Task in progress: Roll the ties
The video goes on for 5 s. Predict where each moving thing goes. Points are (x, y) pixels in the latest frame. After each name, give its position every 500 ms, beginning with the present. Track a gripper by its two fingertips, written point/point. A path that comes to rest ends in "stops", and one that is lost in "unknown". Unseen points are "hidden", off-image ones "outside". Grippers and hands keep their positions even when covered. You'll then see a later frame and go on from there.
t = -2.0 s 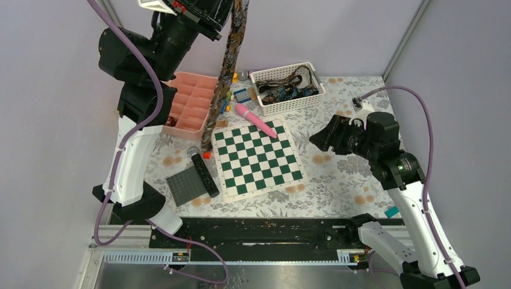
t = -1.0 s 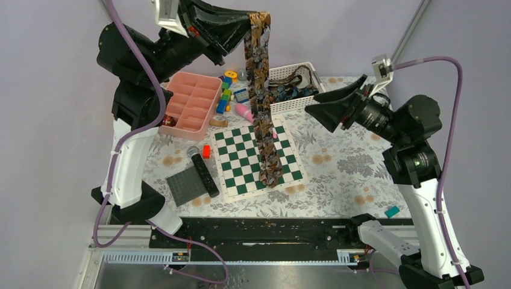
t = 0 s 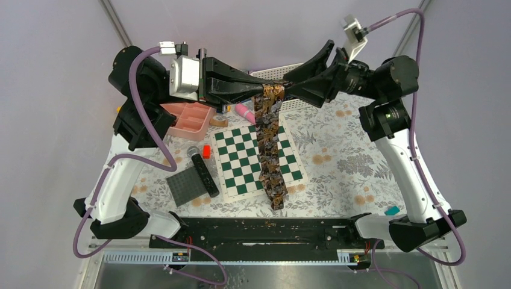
brown floral patterned tie: (270, 146) (274, 148) (274, 149) (275, 149) (276, 150) (277, 153) (279, 154) (276, 112) (276, 95) (273, 91) (267, 92)
robot's left gripper: (274, 82)/(274, 83) (283, 84)/(283, 85) (285, 87)/(285, 87) (285, 87)/(285, 88) (288, 89)/(288, 90) (289, 80)/(288, 96) (288, 86)/(288, 87) (280, 35)/(280, 36) (276, 10)/(276, 11) (272, 9)/(272, 10) (259, 8)/(260, 9)
robot's right gripper: (285, 89)/(284, 76) (274, 101)/(273, 87) (276, 103)/(273, 89) (281, 106)/(278, 91) (268, 100)/(267, 97) (276, 97)/(276, 97) (278, 99)/(277, 96) (303, 85)/(317, 77) (314, 122)/(330, 110) (281, 145)/(287, 127) (276, 152)/(278, 136)

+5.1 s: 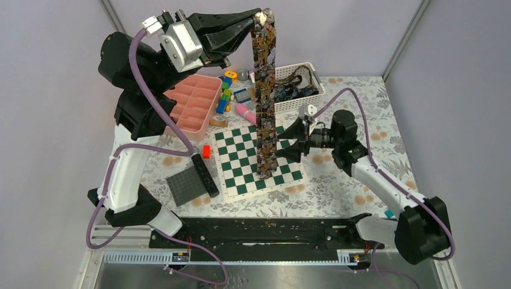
brown floral patterned tie: (266, 93) (263, 89) (262, 89) (261, 89) (260, 90) (259, 94) (276, 113) (293, 133) (301, 141) (312, 162) (310, 160)
robot's left gripper: (259, 8)/(260, 9) (255, 5)/(256, 6) (254, 5)/(255, 5) (253, 4)/(253, 5) (253, 4)/(253, 5) (251, 4)/(252, 5) outside (221, 52)/(222, 52) (219, 84)/(220, 84) (228, 113)/(228, 113) (226, 122)/(227, 122)
robot's right gripper: (275, 152)/(277, 137) (271, 163)/(270, 150) (262, 168)/(261, 156) (261, 172)/(261, 164) (260, 174)/(261, 167) (260, 170)/(260, 170) (271, 150)/(271, 150) (317, 175)/(317, 175) (327, 179)/(327, 179) (334, 187)/(334, 187) (344, 176)/(344, 176)

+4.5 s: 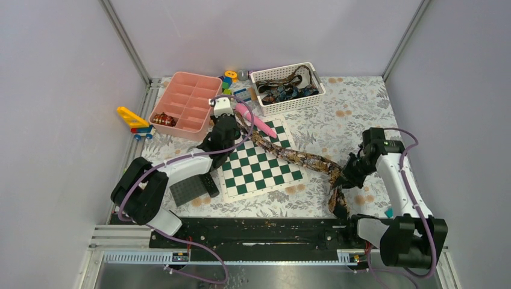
brown floral patterned tie: (312, 162) (310, 160) (307, 159) (308, 158) (313, 159) (315, 160) (315, 160) (315, 160) (315, 160) (316, 156) (322, 166)
robot's left gripper: (228, 113)/(228, 113) (226, 123)/(227, 122) (224, 121)/(225, 121) (227, 119)/(227, 119) (227, 120)/(228, 120) (228, 119)/(228, 119) (228, 120)/(228, 119) (228, 120)/(228, 119) (228, 120)/(228, 120) (232, 125)/(233, 125) (236, 139)/(241, 138)
robot's right gripper: (334, 187)/(334, 187) (344, 176)/(344, 176) (347, 179)/(347, 179) (356, 170)/(370, 164) (344, 159)/(363, 157) (322, 151)/(332, 154) (321, 156)/(327, 158) (324, 159)/(331, 161) (332, 161)/(332, 161) (356, 161)/(356, 161) (356, 174)/(356, 174)

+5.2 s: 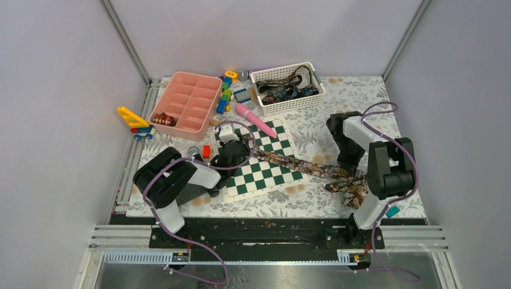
robot's left gripper: (240, 140)/(246, 139) (236, 145)/(241, 143) (229, 145)/(237, 142) (231, 142)/(246, 136) (235, 135)/(250, 129) (232, 143)/(244, 137) (233, 146)/(246, 140) (236, 145)/(240, 143) (237, 144)/(238, 143) (241, 135)/(242, 135) (241, 137)/(241, 137)
robot's right gripper: (355, 176)/(355, 176) (352, 178)/(352, 178) (346, 175)/(349, 176) (336, 165)/(344, 169) (312, 152)/(319, 155) (310, 152)/(317, 155) (309, 153)/(316, 156) (308, 154)/(315, 157) (308, 155)/(315, 158) (302, 162)/(304, 162) (296, 160)/(296, 160)

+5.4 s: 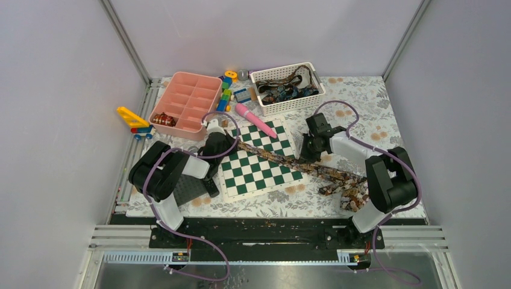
brown floral patterned tie: (324, 172) (323, 172) (323, 172) (324, 172) (324, 172) (322, 171) (322, 171) (324, 172) (318, 170) (312, 168) (308, 167)
robot's left gripper: (236, 141)/(237, 141) (231, 142)/(234, 141) (226, 142)/(235, 137) (232, 136)/(233, 136) (239, 140)/(240, 140) (239, 140)/(240, 140) (239, 141)/(240, 141) (239, 131)/(241, 130) (227, 136)/(235, 133) (224, 141)/(230, 137) (225, 138)/(226, 138)
robot's right gripper: (299, 162)/(300, 162) (302, 165)/(302, 165) (302, 165)/(302, 165) (300, 160)/(300, 160) (296, 160)/(296, 160) (301, 163)/(301, 163) (308, 163)/(308, 163) (319, 160)/(323, 162) (290, 149)/(293, 150) (254, 140)/(254, 140) (247, 142)/(247, 142)

